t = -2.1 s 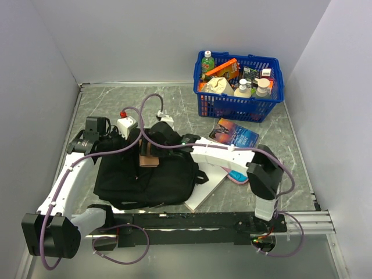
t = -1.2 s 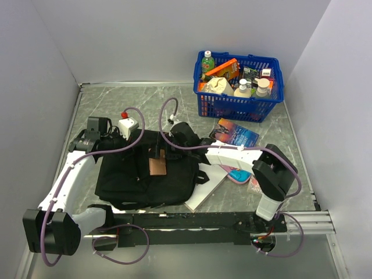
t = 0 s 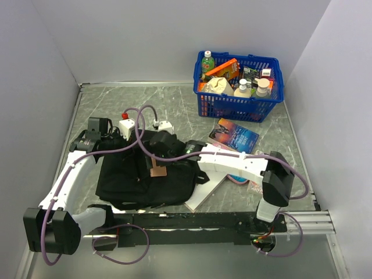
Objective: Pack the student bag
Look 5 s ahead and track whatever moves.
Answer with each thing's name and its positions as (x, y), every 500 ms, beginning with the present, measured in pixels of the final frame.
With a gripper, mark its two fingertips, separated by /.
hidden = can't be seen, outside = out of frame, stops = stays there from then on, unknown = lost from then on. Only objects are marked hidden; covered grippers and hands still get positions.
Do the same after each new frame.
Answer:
brown wallet: (158, 164) (161, 165) (163, 166) (168, 167) (172, 168) (169, 169) (165, 170) (162, 170) (159, 161) (151, 155) (146, 158)
robot's right gripper: (147, 161)/(165, 156) (151, 162)/(168, 158) (160, 162)/(177, 159) (163, 170)/(181, 165) (166, 165)/(183, 165) (166, 164)/(177, 166) (167, 166)/(173, 167) (164, 167)/(166, 167) (162, 158)/(163, 158) (155, 152)/(156, 152) (148, 157)/(149, 156)

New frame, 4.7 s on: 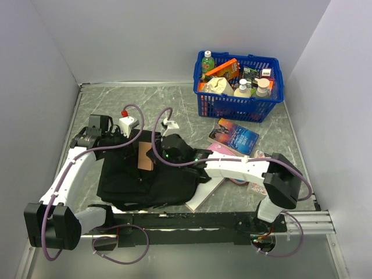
brown wallet: (146, 156) (147, 160) (145, 167) (142, 167) (142, 166) (142, 167) (141, 168) (140, 174) hidden hidden hidden
robot's left gripper: (136, 153)/(136, 153) (136, 153)/(136, 153) (137, 154)/(137, 154) (137, 154)/(137, 154) (137, 153)/(137, 153) (138, 152)/(138, 152) (137, 152)/(141, 157) (133, 172)/(134, 182) (133, 159)/(134, 167) (137, 187)/(134, 196) (137, 186)/(135, 195)
robot's right gripper: (148, 153)/(149, 153) (150, 158)/(151, 157) (144, 164)/(145, 164) (133, 166)/(141, 163) (150, 161)/(152, 160) (145, 170)/(145, 170) (156, 168)/(161, 165) (166, 174)/(171, 172) stops

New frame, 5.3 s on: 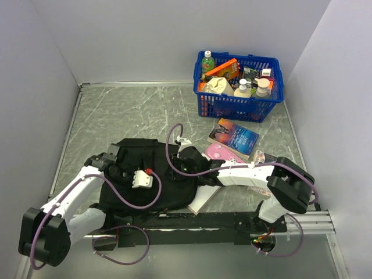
black backpack: (148, 175) (148, 170) (153, 169) (159, 168) (161, 167) (163, 169) (165, 172) (167, 175) (165, 174) (156, 171) (151, 170)
robot's left gripper: (136, 187)/(136, 187) (137, 178)/(137, 178) (144, 171)/(144, 171) (155, 168)/(155, 168) (154, 168)/(154, 168) (154, 169)/(154, 169) (156, 168)/(156, 168) (157, 157)/(157, 157) (152, 142)/(152, 142) (146, 118)/(154, 125) (151, 150)/(153, 157)
robot's right gripper: (165, 174)/(170, 173) (164, 176)/(168, 175) (154, 187)/(167, 180) (153, 193)/(167, 184) (147, 183)/(160, 176) (152, 178)/(153, 177) (159, 182)/(159, 182) (161, 189)/(161, 189) (160, 187)/(160, 187) (130, 185)/(141, 175) (178, 174)/(193, 170)

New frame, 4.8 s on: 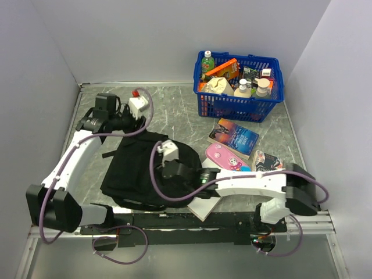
black backpack: (151, 170) (150, 170) (149, 169) (150, 165) (151, 162) (151, 159) (151, 156) (153, 149) (156, 151) (158, 148) (158, 149)
robot's left gripper: (141, 124)/(148, 132) (149, 161)/(151, 167) (139, 151)/(139, 151) (146, 142)/(149, 149) (152, 179)/(152, 190) (155, 184)/(153, 199) (153, 187)/(153, 189) (156, 164)/(156, 164) (162, 162)/(162, 162) (163, 155)/(163, 155) (162, 157)/(162, 157)
robot's right gripper: (155, 176)/(167, 169) (190, 174)/(205, 172) (189, 166)/(190, 166) (185, 156)/(194, 155) (191, 151)/(204, 152) (197, 161)/(211, 162) (197, 161)/(208, 162) (188, 164)/(199, 164) (164, 167)/(175, 164) (161, 164)/(170, 162) (162, 159)/(169, 157)

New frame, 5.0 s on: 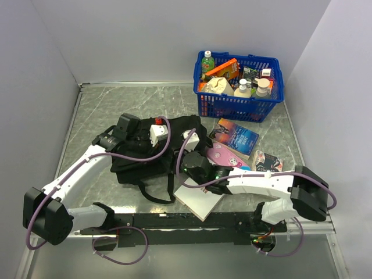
black backpack: (158, 149) (158, 149) (158, 150) (158, 151) (155, 152) (151, 150) (151, 150) (152, 149) (152, 151) (146, 152) (137, 155)
robot's left gripper: (162, 157)/(162, 157) (162, 157)/(162, 157) (162, 159)/(162, 159) (161, 161)/(161, 161) (154, 167)/(154, 167) (145, 167)/(145, 170) (155, 147)/(158, 167) (168, 163)/(172, 175) (172, 173)/(173, 178) (159, 179)/(159, 179) (138, 189)/(138, 189)
robot's right gripper: (162, 159)/(169, 157) (169, 159)/(169, 159) (177, 161)/(177, 161) (186, 165)/(186, 165) (195, 163)/(195, 163) (193, 163)/(193, 163) (189, 163)/(189, 163) (189, 163)/(189, 163) (189, 165)/(189, 165) (185, 169)/(185, 169) (181, 159)/(181, 159)

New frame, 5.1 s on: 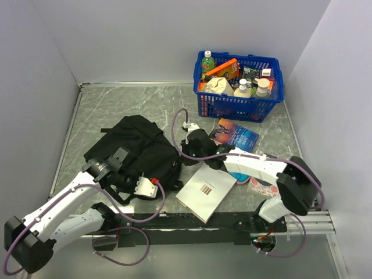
black backpack: (135, 155) (134, 148) (143, 147) (145, 146) (145, 147) (145, 148) (142, 151) (140, 153) stops
robot's left gripper: (134, 188)/(134, 188) (129, 173)/(129, 173) (138, 142)/(139, 156) (160, 166)/(159, 182) (159, 176)/(159, 176) (157, 177)/(157, 177) (156, 180)/(156, 180) (160, 175)/(158, 184) (155, 165)/(156, 174) (154, 177)/(154, 183) (152, 179)/(152, 179)
robot's right gripper: (181, 159)/(181, 159) (186, 151)/(186, 151) (179, 172)/(179, 172) (181, 170)/(181, 170) (188, 162)/(188, 162) (187, 142)/(187, 142) (183, 138)/(183, 138) (178, 134)/(181, 134) (184, 141)/(194, 143) (177, 157)/(183, 157) (178, 167)/(181, 167)

